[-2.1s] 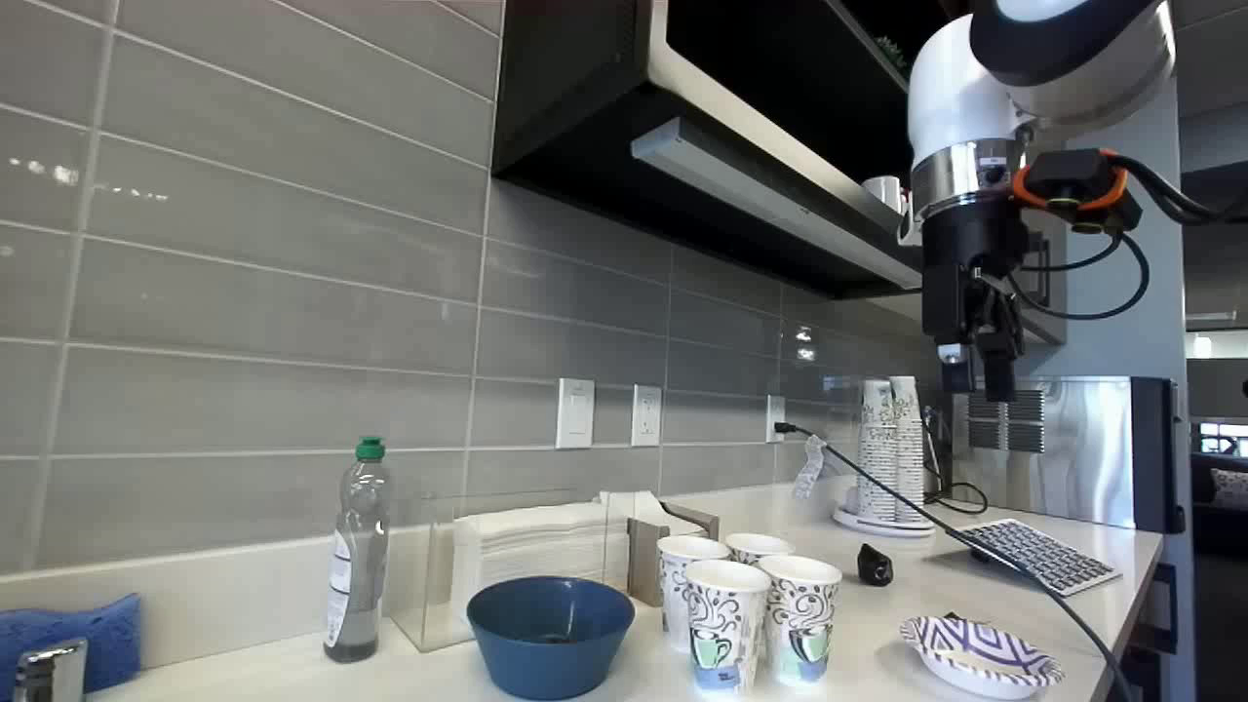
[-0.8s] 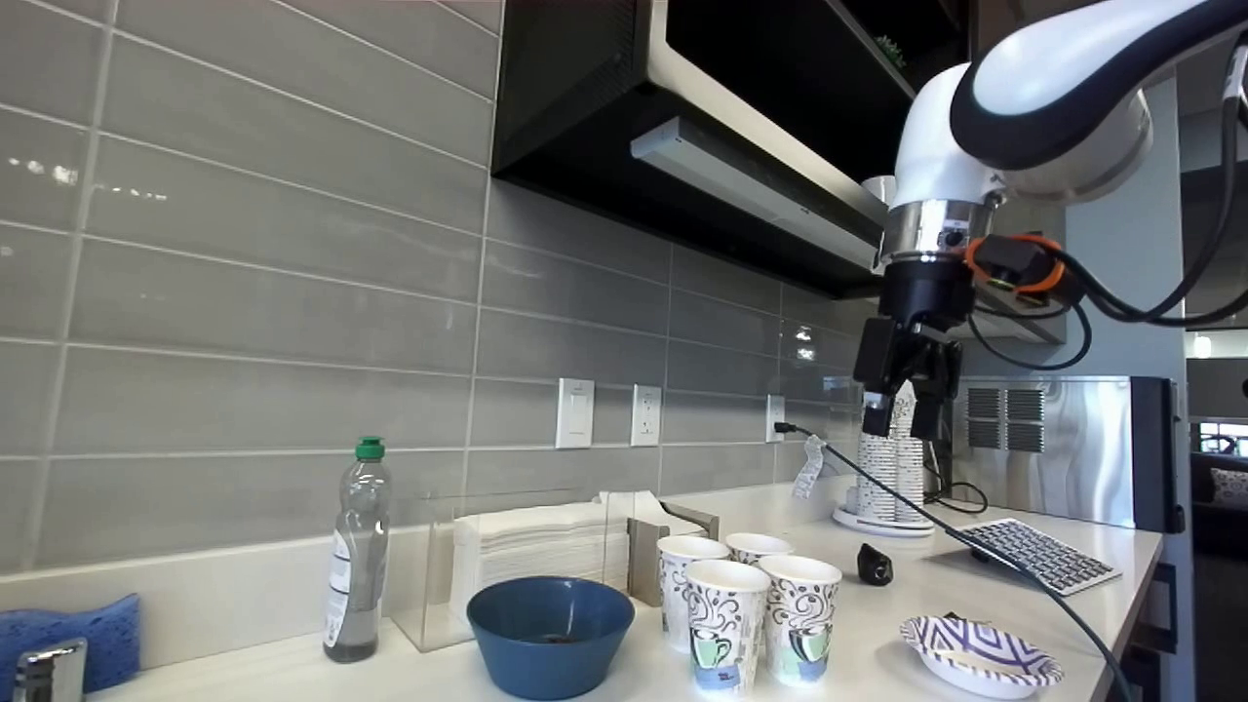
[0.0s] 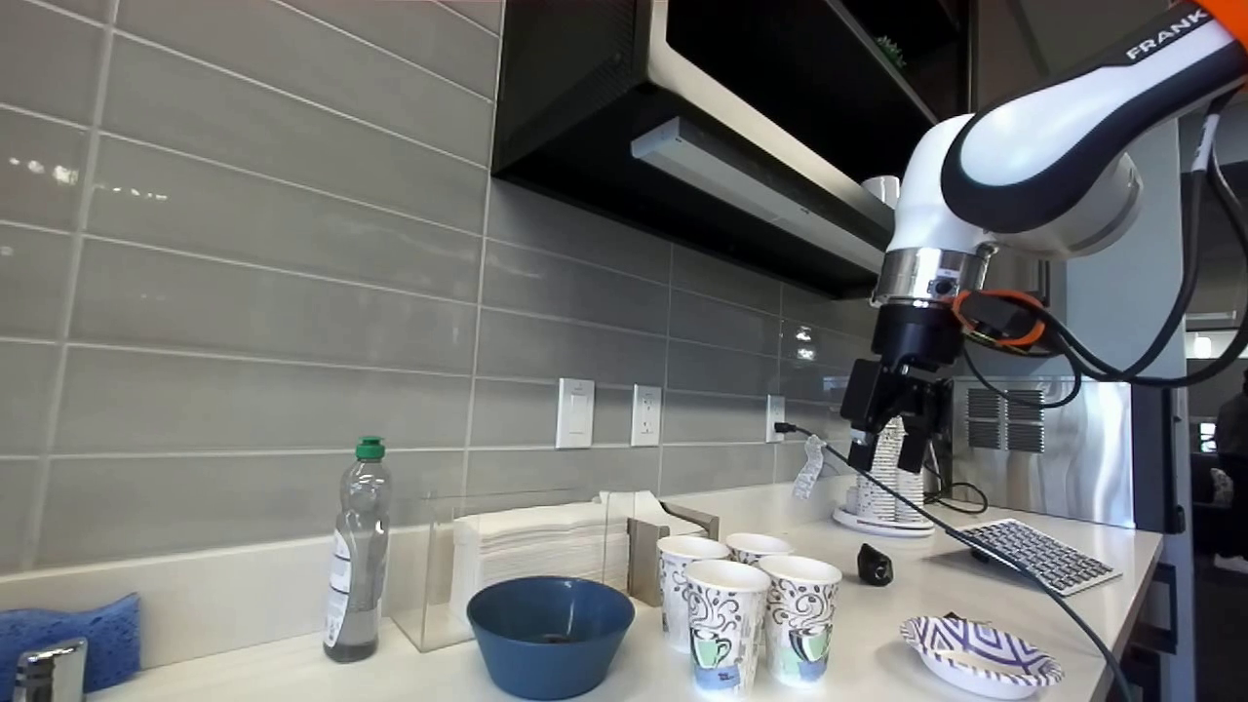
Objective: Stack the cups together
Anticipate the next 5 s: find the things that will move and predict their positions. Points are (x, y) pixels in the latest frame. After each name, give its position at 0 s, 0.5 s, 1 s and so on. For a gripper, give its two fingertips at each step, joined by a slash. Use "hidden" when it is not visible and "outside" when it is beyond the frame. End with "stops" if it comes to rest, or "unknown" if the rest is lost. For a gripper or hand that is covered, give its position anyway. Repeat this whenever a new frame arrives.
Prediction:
patterned paper cup: (799, 618) (799, 618) (799, 618) (799, 618) (800, 618) (810, 608) (832, 575) (796, 530) (760, 484) (740, 484) (738, 490)
gripper: (908, 471)/(862, 470) (897, 499)/(849, 499) (883, 542)/(836, 546) (862, 551)/(817, 556) (840, 573)/(819, 575) (829, 564)/(827, 565) (856, 525)/(855, 525) (834, 447)/(833, 447) (785, 430)/(784, 430) (758, 452)/(757, 452) (761, 454)/(760, 454)

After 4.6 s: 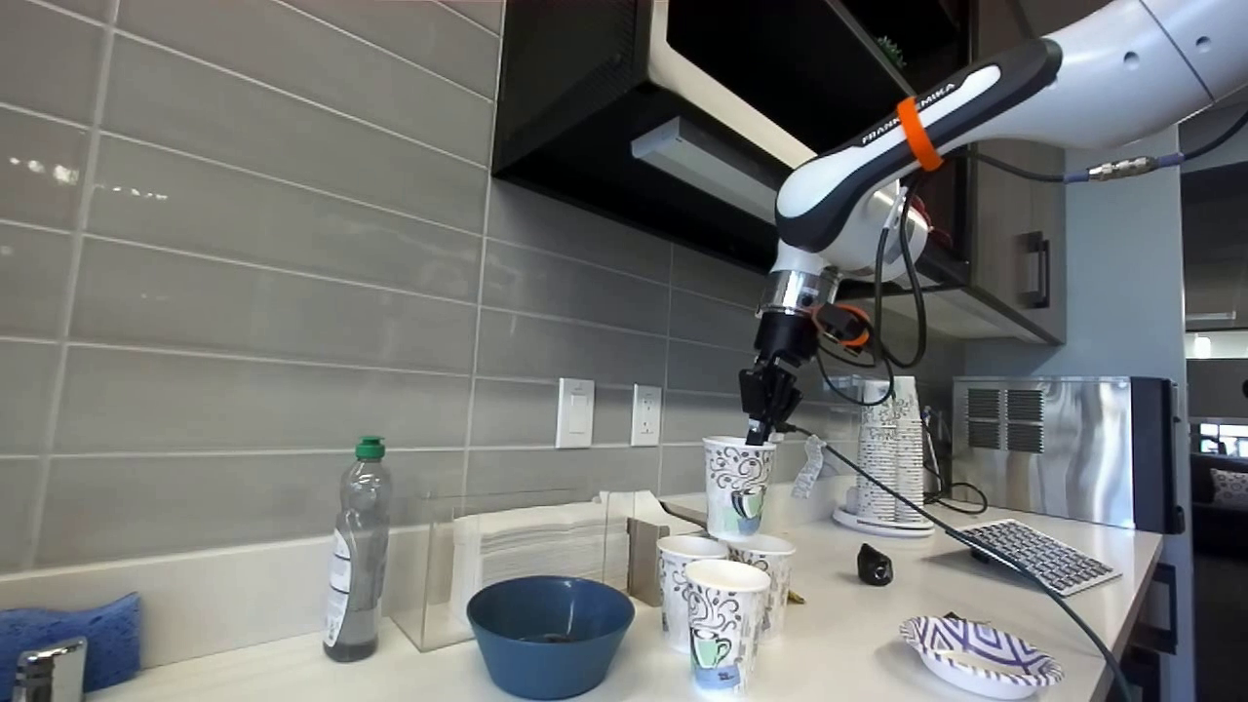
gripper: (758, 453)/(757, 453) (760, 455)/(759, 454) (761, 464)/(755, 463) (770, 455)/(748, 451) (794, 437)/(762, 429) (819, 473)/(786, 464) (821, 522)/(774, 512) (813, 554)/(759, 541) (799, 586)/(749, 574) (764, 598)/(745, 593) (757, 574)/(755, 574)

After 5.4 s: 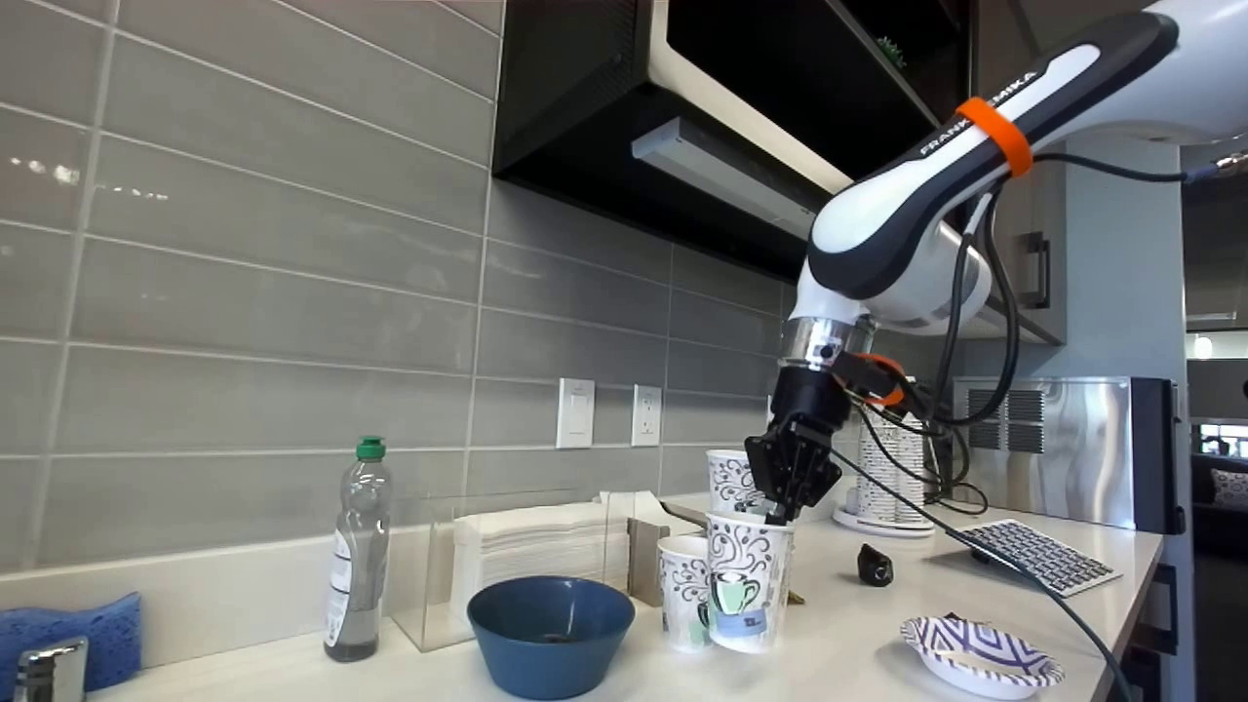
patterned paper cup: (745, 579) (773, 490) (792, 386) (789, 378) (787, 370) (778, 370) (766, 377) (756, 389) (750, 400) (747, 426) (746, 467)
gripper: (777, 543)/(775, 543) (801, 457)/(800, 457) (819, 363)/(818, 362) (817, 357)/(815, 356) (816, 347)/(814, 346) (807, 348)/(806, 348) (790, 354)/(789, 353) (778, 366)/(777, 366) (776, 376)/(775, 376) (773, 388)/(771, 388) (776, 396)/(760, 392)

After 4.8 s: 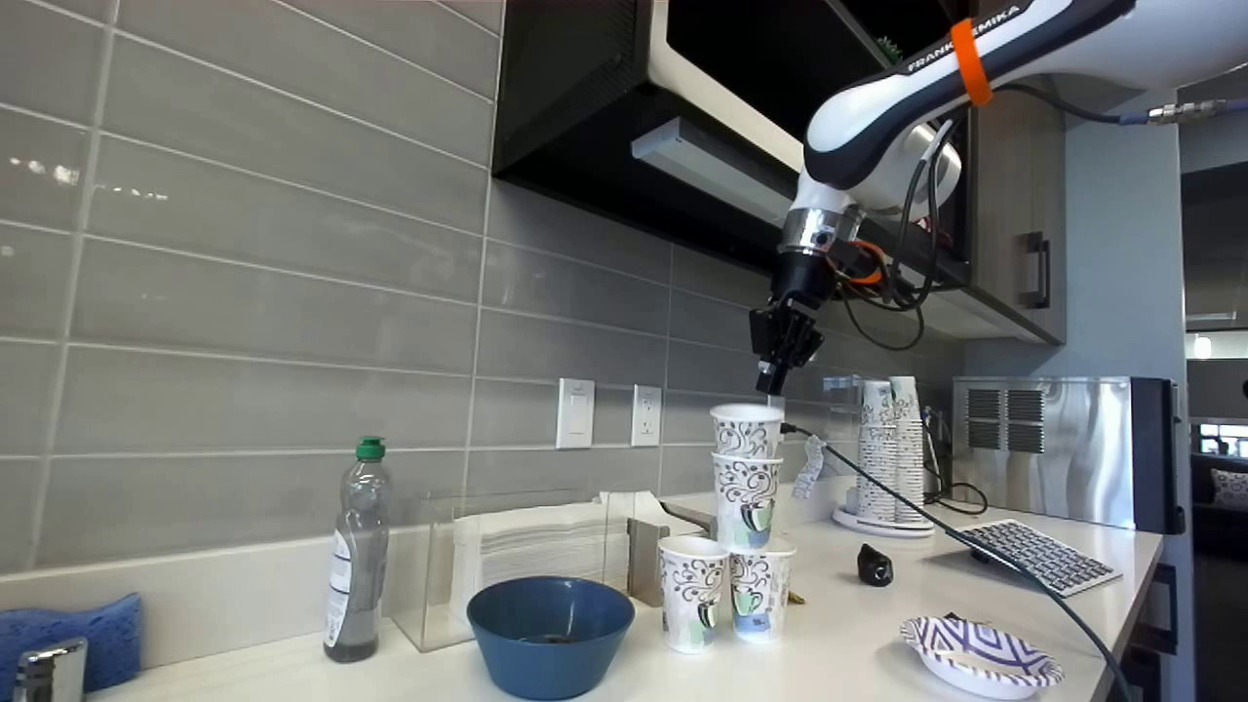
patterned paper cup: (745, 501) (745, 501) (745, 501) (745, 501) (745, 501) (745, 501) (746, 501) (759, 493) (785, 472) (797, 455) (748, 475)
patterned paper cup: (745, 452) (747, 489) (747, 491) (747, 491) (747, 491) (747, 491) (747, 491) (760, 484) (787, 462) (799, 446) (750, 465)
gripper: (774, 396)/(767, 394) (781, 389)/(752, 382) (785, 389)/(750, 379) (792, 405)/(750, 396) (792, 439)/(747, 432) (791, 460)/(747, 455) (784, 473)/(764, 471) (776, 469)/(774, 469) (812, 431)/(809, 430) (822, 424)/(820, 424) (781, 445)/(779, 445)

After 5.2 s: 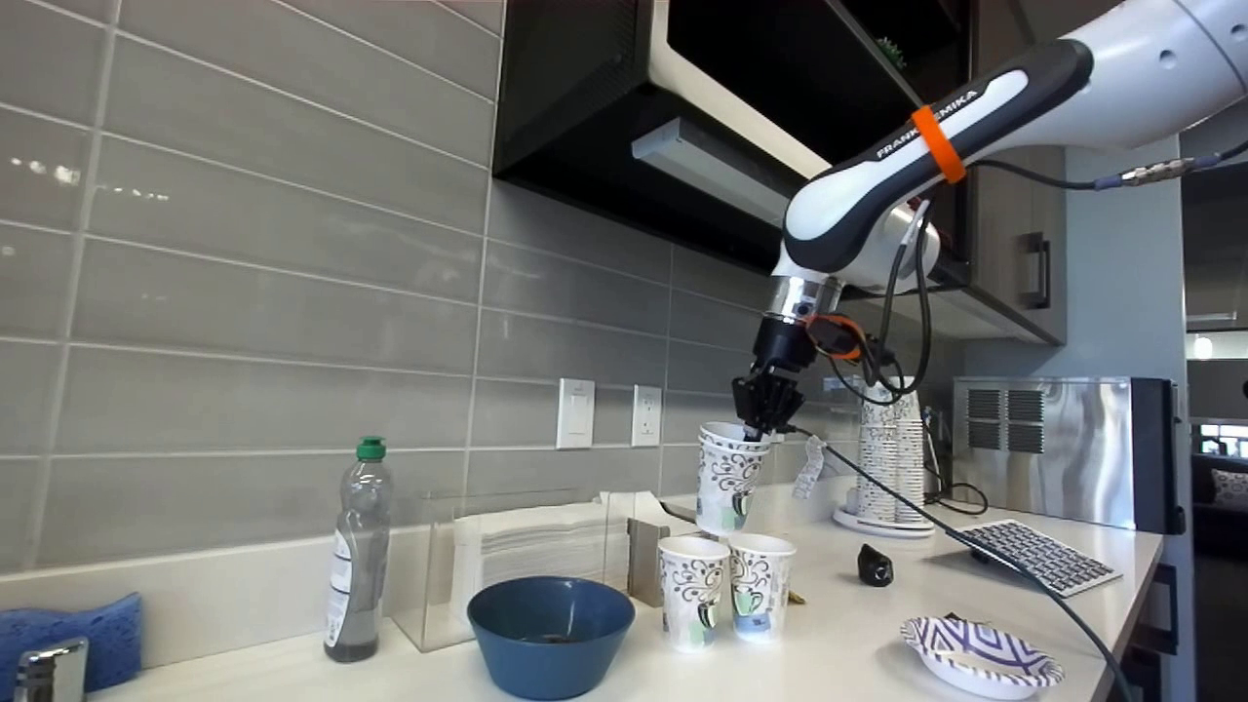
patterned paper cup: (727, 484) (689, 473) (679, 474) (687, 482) (690, 489) (692, 498) (694, 510) (693, 549) (692, 583) stops
patterned paper cup: (729, 474) (691, 463) (681, 464) (689, 472) (692, 480) (693, 488) (694, 500) (693, 539) (692, 573) stops
gripper: (754, 455)/(752, 455) (716, 447)/(714, 447) (705, 448)/(703, 447) (711, 453)/(709, 453) (713, 460)/(711, 460) (711, 471)/(709, 471) (718, 476)/(715, 476) (733, 474)/(708, 472) (766, 478)/(723, 476) (790, 506)/(747, 508) (796, 527)/(754, 531)

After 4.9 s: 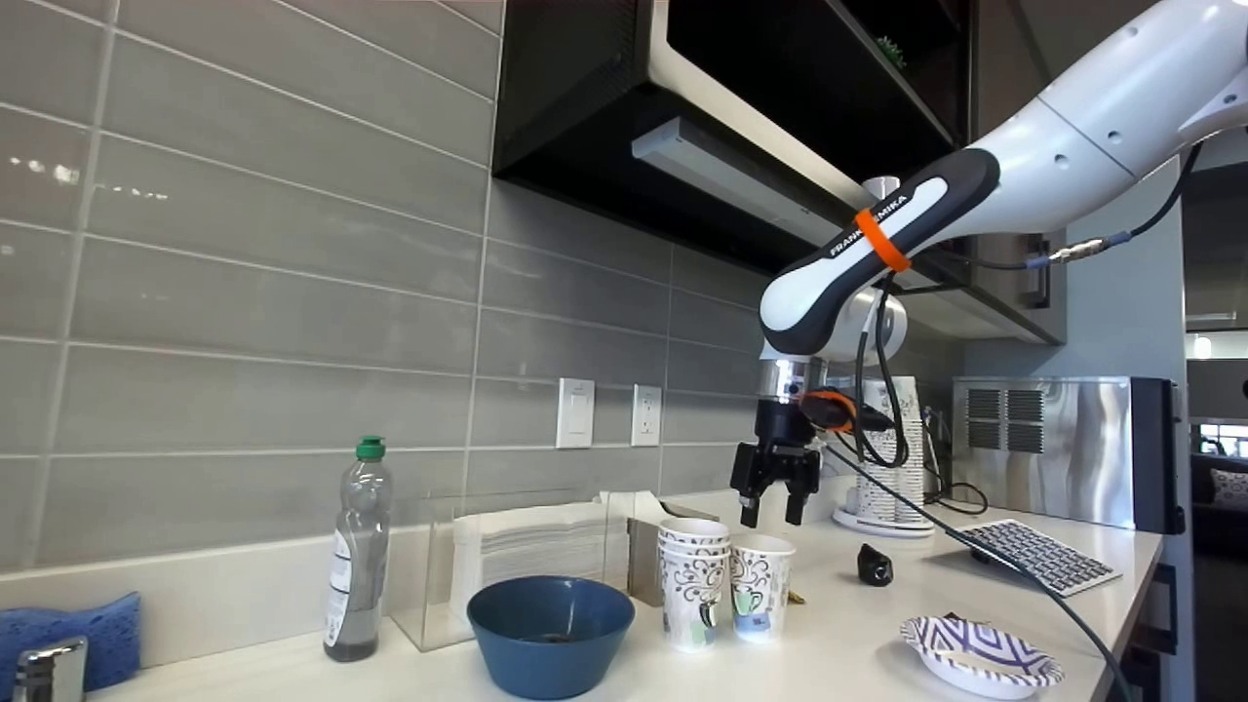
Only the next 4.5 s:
patterned paper cup: (759, 585) (759, 585) (759, 583) (765, 543) (755, 492) (740, 440) (729, 443) (721, 457) (717, 467) (713, 478)
gripper: (794, 525)/(753, 528) (800, 545)/(768, 549) (792, 556)/(782, 558) (789, 524)/(788, 524) (792, 441)/(791, 441) (773, 407)/(771, 407) (755, 418)/(754, 417) (752, 440)/(750, 439) (745, 449)/(744, 448) (742, 457)/(741, 457)

